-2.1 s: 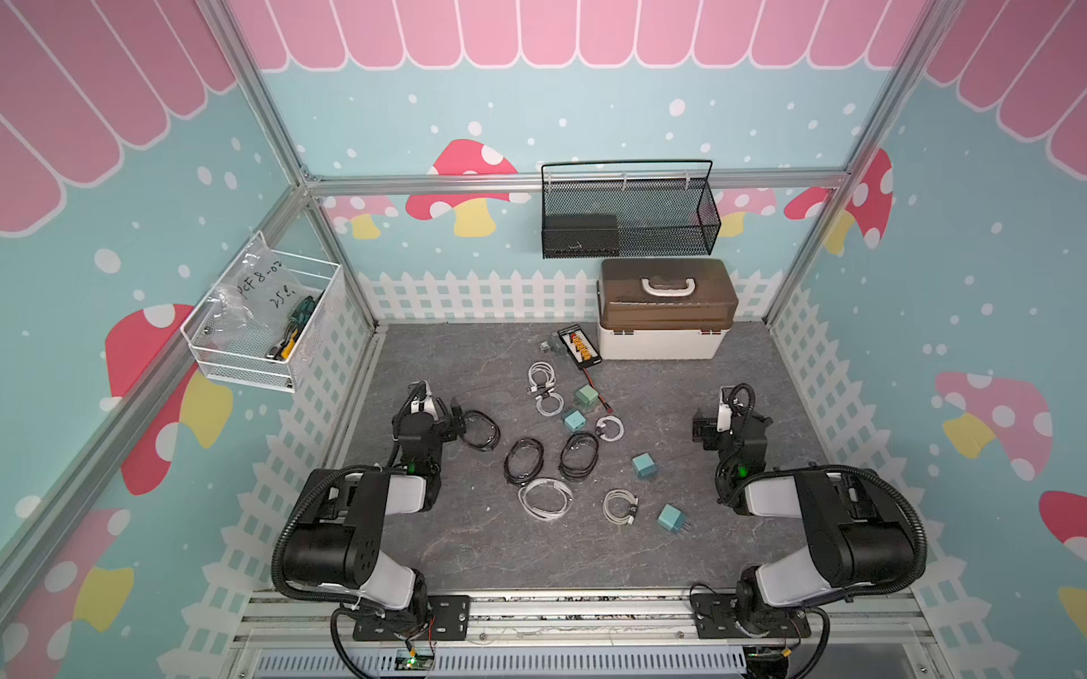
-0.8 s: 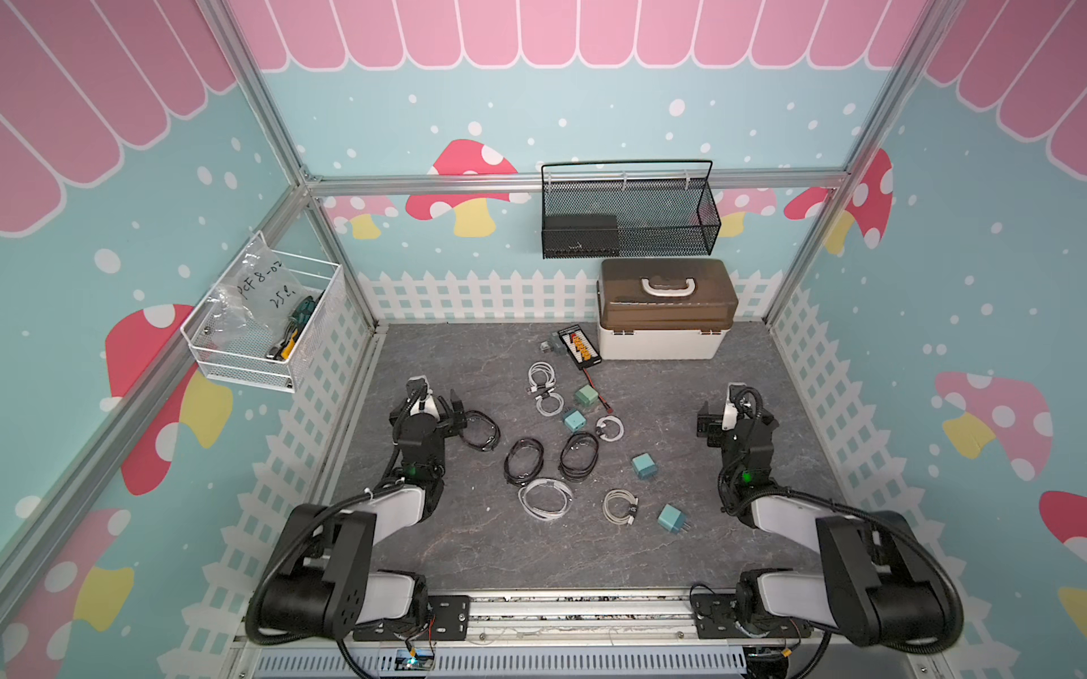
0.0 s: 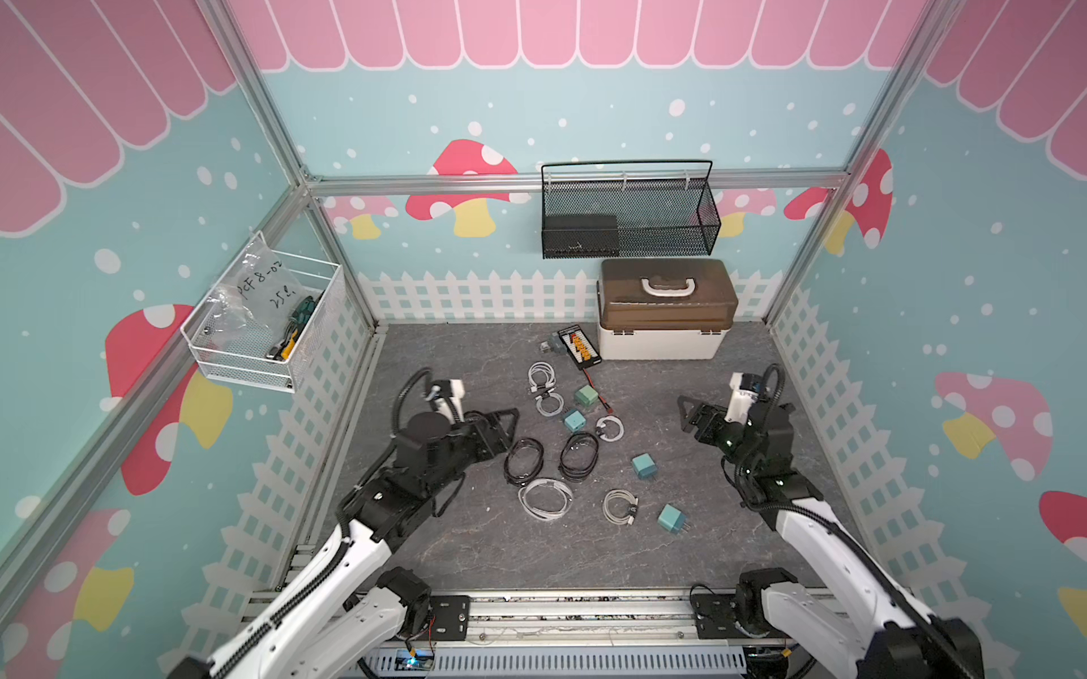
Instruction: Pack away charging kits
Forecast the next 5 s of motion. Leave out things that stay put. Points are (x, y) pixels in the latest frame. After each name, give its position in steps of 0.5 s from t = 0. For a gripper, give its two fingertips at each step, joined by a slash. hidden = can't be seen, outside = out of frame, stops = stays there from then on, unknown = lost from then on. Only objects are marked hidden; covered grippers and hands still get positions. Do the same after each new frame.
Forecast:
small coiled white cable: (620, 506) (620, 506) (620, 506) (620, 506) (620, 506) (620, 506) (620, 506) (620, 505) (621, 503) (619, 493) (616, 482)
robot's left gripper: (485, 421)/(516, 411) (596, 451)/(626, 461) (589, 449)/(610, 458) (589, 453)/(593, 455) (588, 448)/(588, 448) (588, 441)/(588, 441) (589, 441)/(589, 441) (586, 441)/(586, 441) (587, 441)/(587, 441) (594, 452)/(594, 452) (595, 454)/(595, 454)
robot's right gripper: (680, 399)/(710, 408) (677, 430)/(699, 438) (679, 432)/(701, 441) (678, 434)/(700, 442) (667, 436)/(688, 442) (645, 485)/(664, 487) (629, 501)/(648, 500) (624, 506)/(640, 505) (630, 504)/(636, 504) (626, 467)/(630, 467) (633, 464)/(636, 464)

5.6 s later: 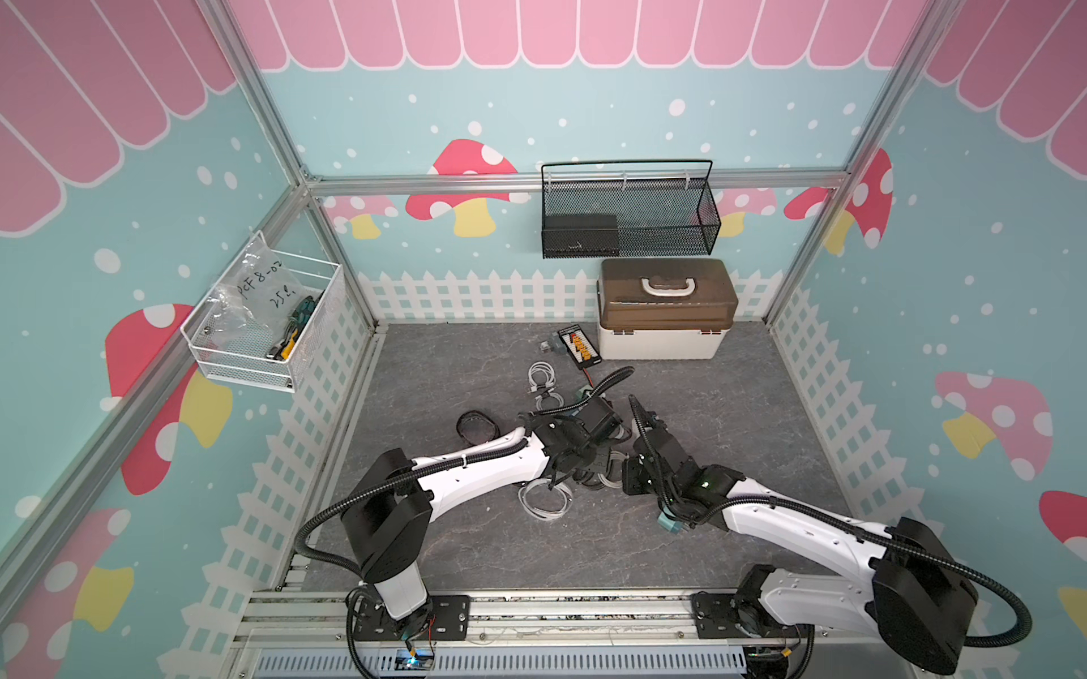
small coiled white cable: (613, 470) (610, 470) (607, 470) (606, 470) (605, 469) (605, 469) (596, 469) stops
robot's left gripper: (594, 452)/(594, 452) (608, 466)/(608, 466) (619, 461)/(620, 461) (609, 462)/(609, 462) (609, 455)/(609, 455) (602, 458)/(602, 458) (597, 451)/(597, 451) (588, 449)/(588, 448) (591, 450)/(591, 449) stops
robot's right gripper: (624, 465)/(627, 465) (620, 464)/(623, 464) (618, 463)/(620, 462) (615, 462)/(622, 462) (616, 467)/(618, 467) (613, 462)/(628, 461) (633, 455)/(658, 457) (628, 469)/(654, 468) (603, 481)/(613, 479) (598, 466)/(601, 466) (608, 450)/(622, 450)

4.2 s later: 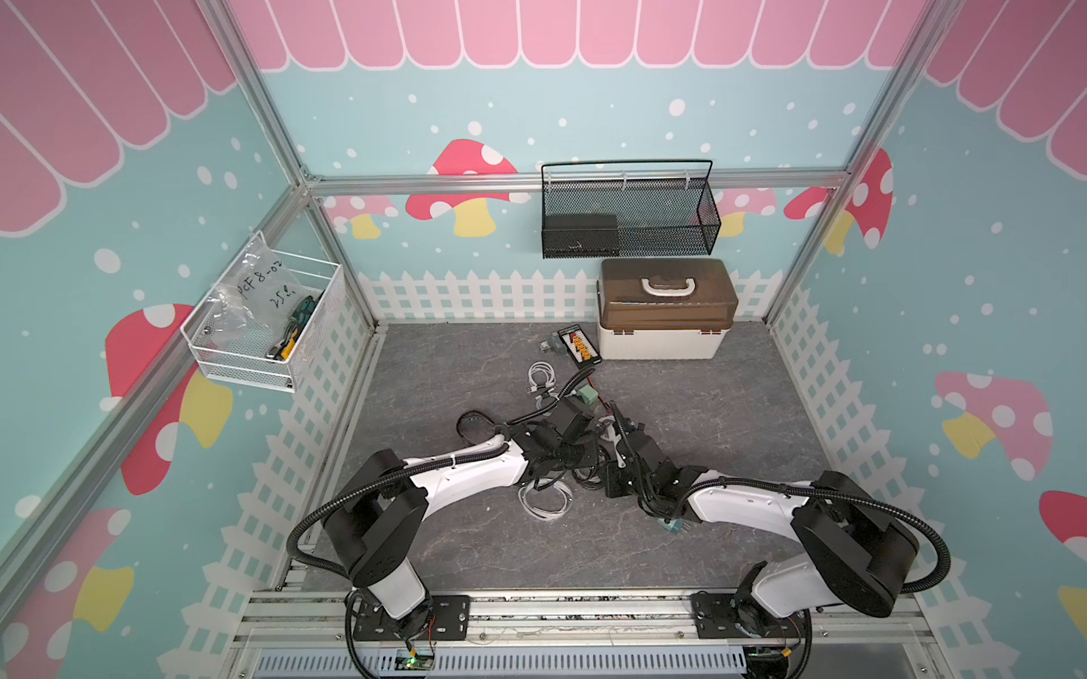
teal charger cube: hidden hidden hidden (644, 465) (628, 462) (612, 466) (609, 471) (607, 473) (603, 472) stops
robot's right gripper: (598, 473)/(606, 472) (599, 466)/(602, 466) (632, 445)/(655, 447) (632, 470)/(649, 469) (627, 465)/(641, 464) (600, 473)/(614, 472) (596, 470)/(612, 469) (604, 463)/(622, 462) (620, 471)/(631, 470) (612, 470)/(620, 470) (624, 457)/(642, 457)

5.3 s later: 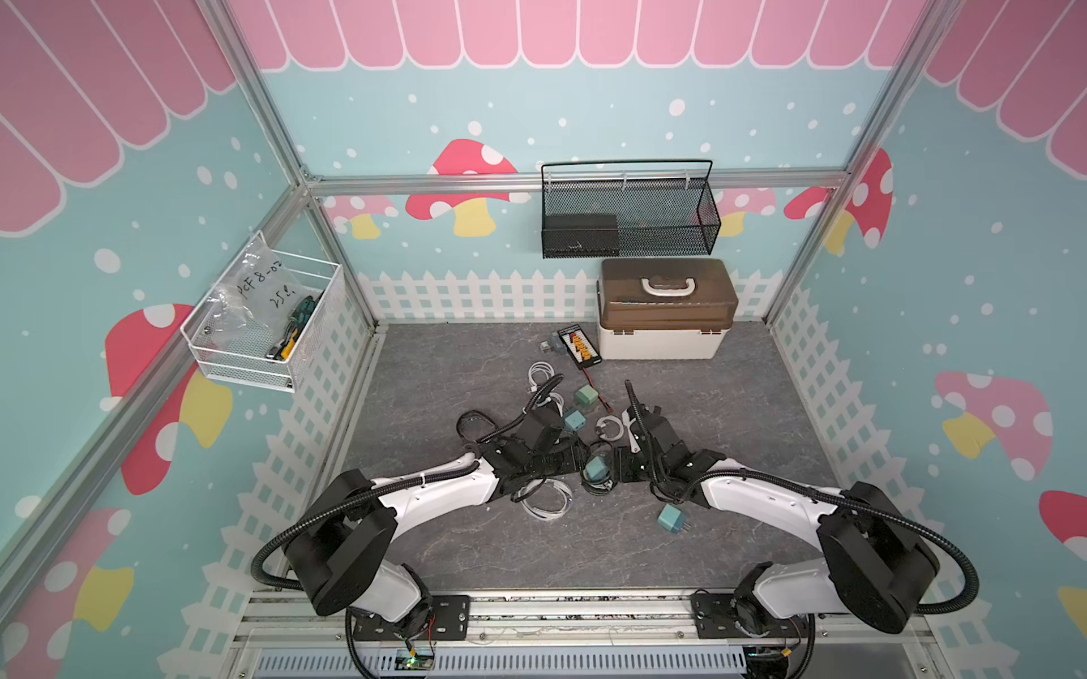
clear pouch with black zipper rim: (598, 467) (602, 468) (603, 469) (600, 469) (598, 468) (598, 467) (598, 467) (598, 466) (598, 465) (591, 446) (573, 409)
small coiled white cable: (598, 472) (602, 473) (603, 474) (600, 473) (598, 472) (598, 470) (598, 470) (598, 470) (598, 469) (591, 448) (573, 408)
teal charger cube: (596, 469) (600, 469) (603, 470) (601, 470) (600, 470) (601, 467) (601, 467) (601, 466) (601, 465) (596, 448) (578, 413)
robot's left gripper: (568, 455)/(589, 451) (573, 456)/(593, 453) (581, 461)/(603, 457) (583, 462)/(605, 457) (589, 458)/(609, 453) (596, 458)/(614, 454) (598, 460)/(615, 456) (601, 459)/(618, 455) (606, 458)/(614, 456) (601, 456)/(610, 454) (579, 388)/(587, 387)
robot's right gripper: (606, 460)/(626, 459) (618, 472)/(624, 472) (617, 470)/(618, 470) (613, 467)/(614, 467) (611, 466)/(612, 466) (610, 465)/(611, 465) (609, 465)/(610, 465) (608, 464)/(609, 464) (608, 464)/(609, 464) (613, 459)/(620, 458) (610, 440)/(619, 436)

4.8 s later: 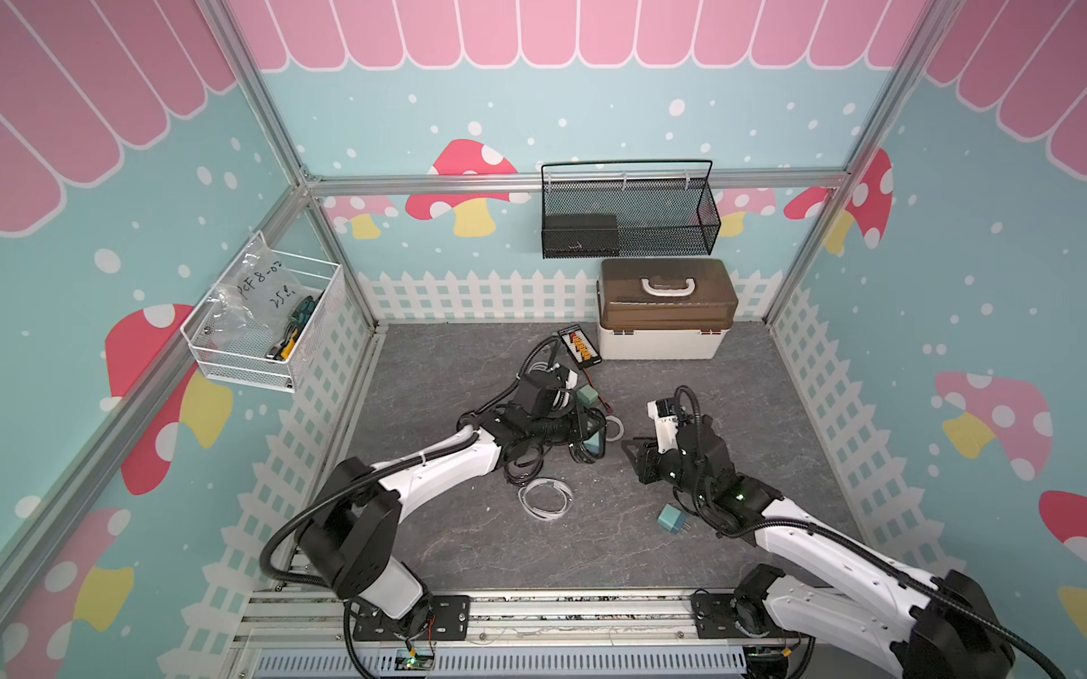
clear pouch with black zipper rim: (588, 435) (561, 394) (555, 393) (558, 395) (555, 393) (551, 389) (554, 389) (545, 386) (532, 384) (534, 396) (537, 408)
small coiled white cable: (588, 436) (560, 390) (553, 386) (556, 387) (554, 385) (549, 382) (553, 382) (542, 380) (528, 377) (531, 389) (535, 400)
teal charger cube: (593, 438) (565, 401) (558, 401) (562, 404) (559, 402) (556, 399) (559, 399) (549, 396) (535, 392) (537, 403) (539, 414)
robot's left gripper: (594, 425)/(603, 423) (549, 360)/(557, 361) (563, 374)/(572, 382) (558, 370)/(569, 377) (555, 366)/(566, 373) (552, 364)/(563, 371) (554, 363)/(565, 370) (547, 364)/(558, 369) (524, 360)/(533, 363) (539, 391)/(546, 397) (540, 389)/(547, 396)
robot's right gripper: (621, 444)/(631, 442) (578, 451)/(585, 445) (545, 447)/(553, 437) (544, 444)/(552, 431) (539, 445)/(553, 426) (535, 439)/(548, 422) (539, 427)/(541, 424) (551, 429)/(551, 428) (558, 435)/(559, 434) (585, 435)/(611, 397) (544, 445)/(556, 412)

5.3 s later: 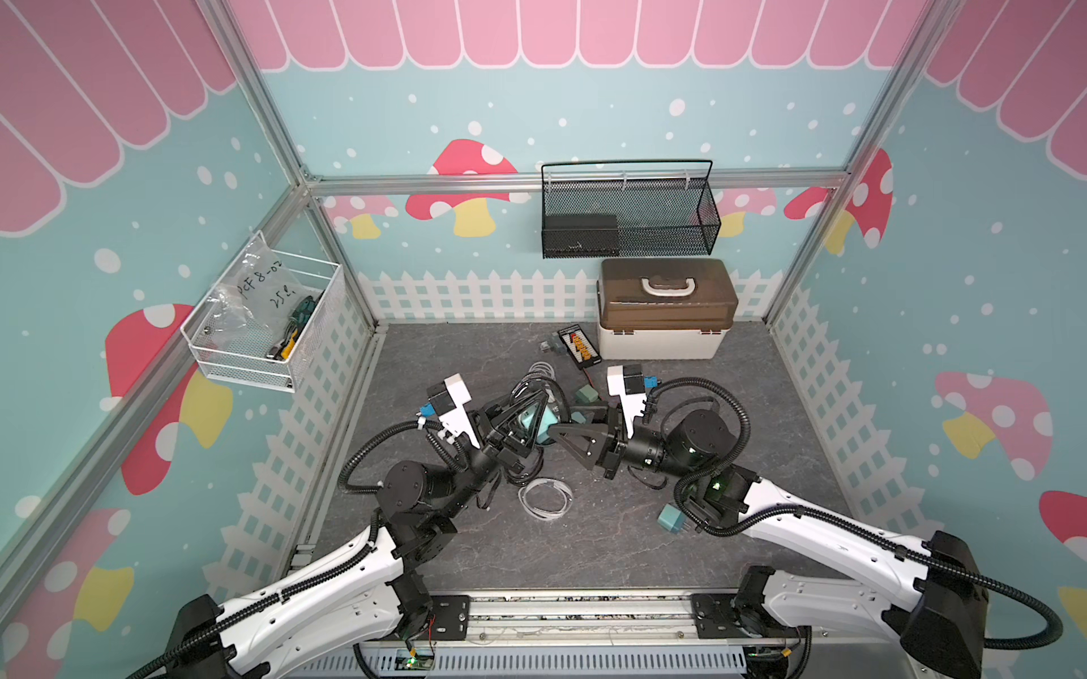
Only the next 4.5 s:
clear pouch with black zipper rim: (538, 416) (537, 409) (533, 416) (534, 415) (534, 401) (536, 386) (535, 380) (535, 379) (534, 383) (529, 388)
small coiled white cable: (537, 407) (534, 400) (529, 407) (531, 406) (530, 392) (531, 379) (530, 373) (530, 372) (529, 376) (525, 381)
teal charger cube: (540, 421) (537, 415) (535, 424) (538, 422) (536, 407) (539, 394) (540, 388) (540, 387) (539, 391) (534, 395)
robot's left gripper: (540, 387)/(546, 394) (539, 378)/(546, 388) (541, 394)/(551, 404) (553, 396)/(561, 403) (552, 390)/(558, 395) (551, 365)/(559, 369) (549, 363)/(557, 366) (545, 360)/(553, 363) (544, 365)/(552, 367) (540, 370)/(549, 372)
robot's right gripper: (548, 429)/(552, 413) (553, 417)/(554, 410) (555, 403)/(555, 403) (557, 402)/(557, 402) (580, 402)/(588, 392) (540, 438)/(552, 421) (536, 418)/(544, 408) (539, 410)/(540, 409) (547, 412)/(548, 411) (550, 415)/(550, 415)

